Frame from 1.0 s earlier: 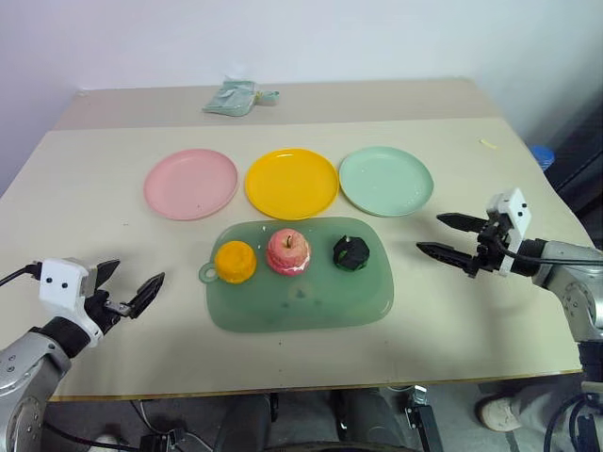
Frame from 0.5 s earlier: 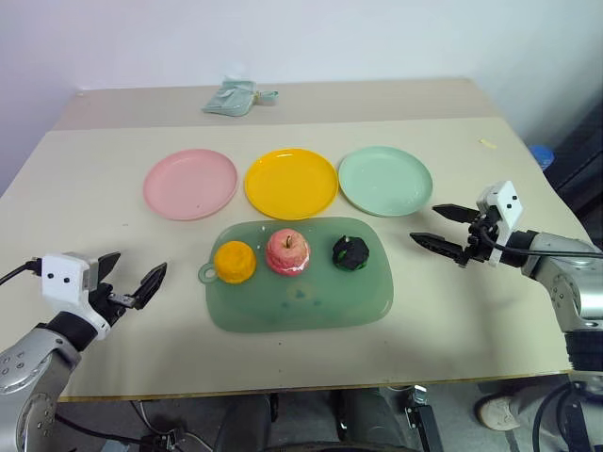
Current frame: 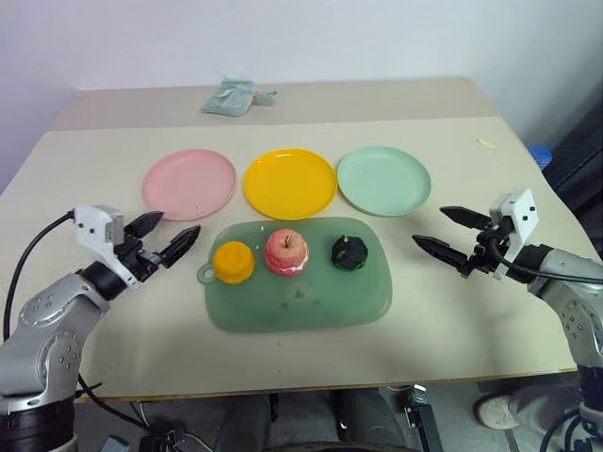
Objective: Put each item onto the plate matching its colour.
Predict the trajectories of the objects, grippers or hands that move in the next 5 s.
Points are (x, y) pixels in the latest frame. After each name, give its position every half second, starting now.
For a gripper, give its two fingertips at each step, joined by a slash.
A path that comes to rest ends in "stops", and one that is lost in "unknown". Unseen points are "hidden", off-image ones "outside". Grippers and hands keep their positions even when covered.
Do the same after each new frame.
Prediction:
orange-yellow round cake: (235, 262) (235, 262) (227, 216) (296, 182) (301, 185) stops
pink apple-shaped cake: (287, 251) (287, 251) (287, 251) (287, 251) (285, 248) (251, 199) (190, 186) stops
dark green round cake: (351, 253) (351, 253) (351, 253) (351, 253) (351, 253) (351, 253) (351, 253) (351, 253) (356, 216) (374, 187) (384, 186)
left gripper: (164, 213)/(201, 226) (222, 243)/(244, 275) (219, 207)/(237, 227) (266, 168)/(292, 186) (276, 209)/(289, 244) (241, 177)/(264, 202) (184, 174)/(212, 180) (218, 191)/(246, 223) (266, 237)/(286, 278) (185, 250)/(218, 278) (80, 266)/(127, 279)
right gripper: (439, 209)/(412, 236) (381, 225)/(360, 261) (367, 230)/(345, 268) (363, 230)/(339, 268) (365, 230)/(341, 269) (365, 237)/(343, 276) (363, 228)/(340, 266) (352, 225)/(329, 257) (352, 200)/(337, 213) (396, 198)/(381, 219) (438, 230)/(419, 258)

